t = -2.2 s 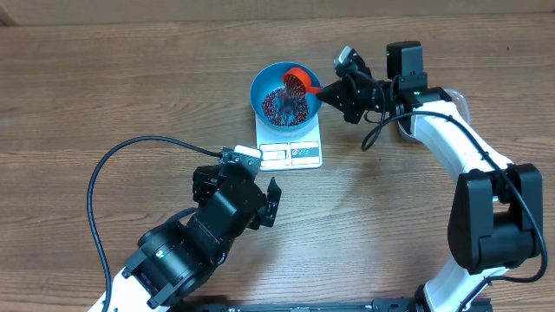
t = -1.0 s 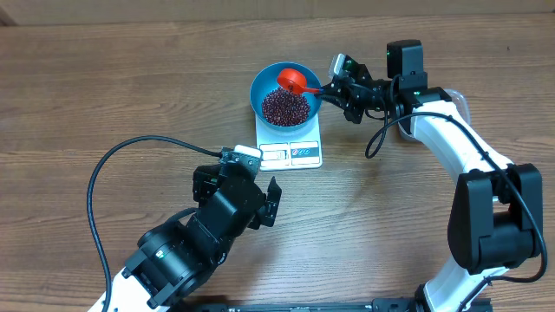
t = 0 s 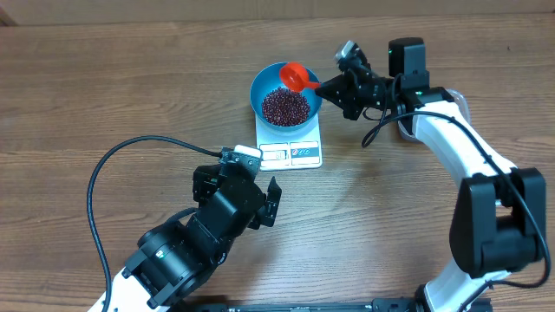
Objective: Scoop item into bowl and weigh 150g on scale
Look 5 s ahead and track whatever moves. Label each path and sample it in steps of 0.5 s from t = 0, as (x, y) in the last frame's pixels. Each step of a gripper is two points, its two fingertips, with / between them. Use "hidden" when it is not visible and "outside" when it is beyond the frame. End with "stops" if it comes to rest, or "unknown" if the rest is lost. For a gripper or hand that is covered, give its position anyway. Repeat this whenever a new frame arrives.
red measuring scoop: (297, 78) (353, 52) (432, 90) (459, 101) hidden hidden (423, 118) (428, 116) (435, 112) (445, 107) (433, 92)
robot's right gripper: (320, 88)/(320, 88) (381, 70)/(381, 70) (443, 107)/(443, 107) (455, 119)/(455, 119) (436, 131)/(436, 131) (422, 129)/(422, 129) (424, 128)/(424, 128) (432, 124)/(432, 125) (448, 123)/(448, 123) (458, 121)/(458, 121) (450, 107)/(450, 107)

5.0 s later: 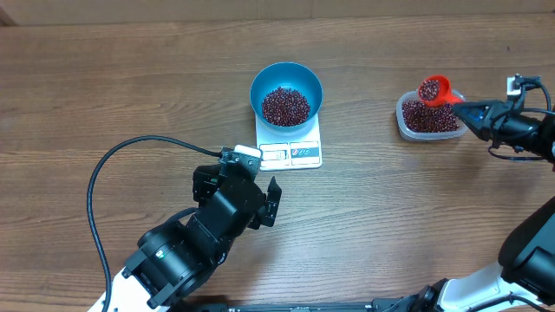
red measuring scoop: (437, 92) (379, 88) (327, 87) (312, 84) (305, 84) (302, 85) (303, 84) (341, 64) (407, 82) (443, 94) hidden
robot's right gripper: (452, 108)/(452, 108) (397, 104)/(397, 104) (350, 101)/(350, 101) (330, 97)/(330, 97) (327, 98)/(327, 98) (327, 96)/(327, 96) (329, 95)/(329, 95) (354, 78)/(354, 78) (418, 105)/(418, 105) (451, 116)/(451, 116) (436, 130)/(436, 130)

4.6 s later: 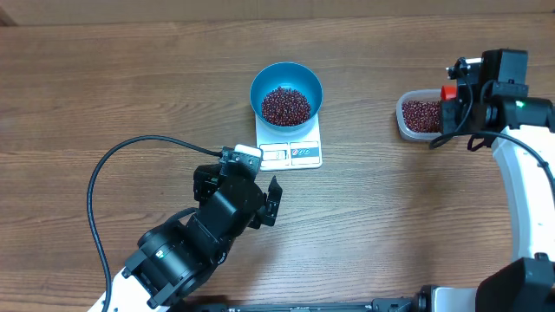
red measuring scoop: (449, 95) hidden (417, 118) (425, 120) (433, 118) (438, 106) (394, 99) (349, 92) (326, 87) (317, 84) (309, 80)
robot's right gripper: (450, 117)/(450, 117) (433, 133)/(433, 133) (416, 137)/(416, 137) (431, 133)/(431, 133) (444, 131)/(444, 131) (450, 122)/(450, 122) (425, 110)/(425, 110) (369, 110)/(369, 110) (337, 97)/(337, 97) (323, 98)/(323, 98) (329, 95)/(329, 95)

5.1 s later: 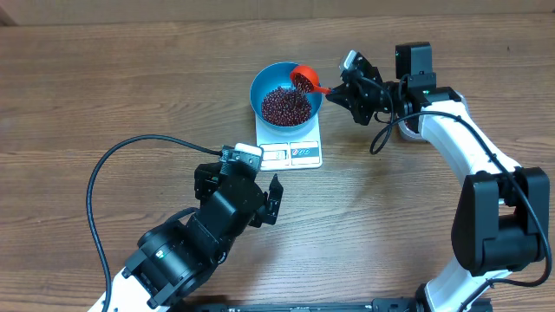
red measuring scoop: (307, 80) (308, 74) (310, 70) (338, 72) (400, 81) (445, 96) (445, 104) (438, 109) (432, 114) (430, 115) (444, 107)
robot's right gripper: (329, 95)/(329, 95) (331, 91)/(331, 91) (333, 87)/(333, 87) (353, 82)/(353, 82) (408, 105)/(408, 105) (451, 121)/(451, 121) (443, 129)/(443, 129) (429, 136)/(429, 136) (417, 134)/(417, 134) (435, 129)/(435, 129) (453, 125)/(453, 125)

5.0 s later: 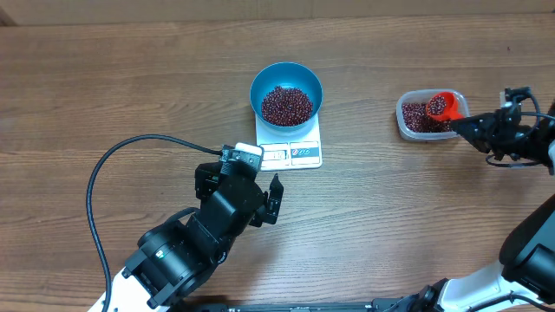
red measuring scoop: (444, 107) (401, 94) (358, 85) (320, 88) (296, 87) (296, 86) (299, 84) (306, 75) (362, 79) (430, 88) (441, 104)
robot's right gripper: (453, 125)/(453, 125) (433, 115)/(433, 115) (368, 103)/(368, 103) (327, 106)/(327, 106) (316, 107)/(316, 107) (313, 106)/(313, 106) (321, 103)/(321, 103) (328, 94)/(328, 94) (383, 89)/(383, 89) (457, 112)/(457, 112) (439, 132)/(439, 132)

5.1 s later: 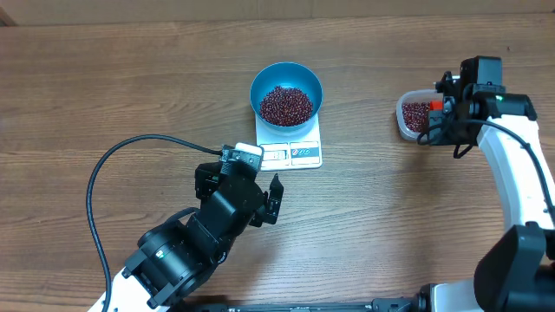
red measuring scoop: (436, 108) (433, 110) (423, 114) (425, 116) (426, 118) (434, 118) (430, 119) (421, 120) (421, 120) (429, 113) (436, 106)
robot's right gripper: (438, 134)/(438, 134) (436, 136)/(436, 136) (422, 138)/(422, 138) (428, 135)/(428, 135) (424, 134)/(424, 134) (442, 135)/(442, 135) (434, 137)/(434, 137) (423, 138)/(423, 138) (424, 137)/(424, 137) (438, 131)/(438, 131) (455, 125)/(456, 126)

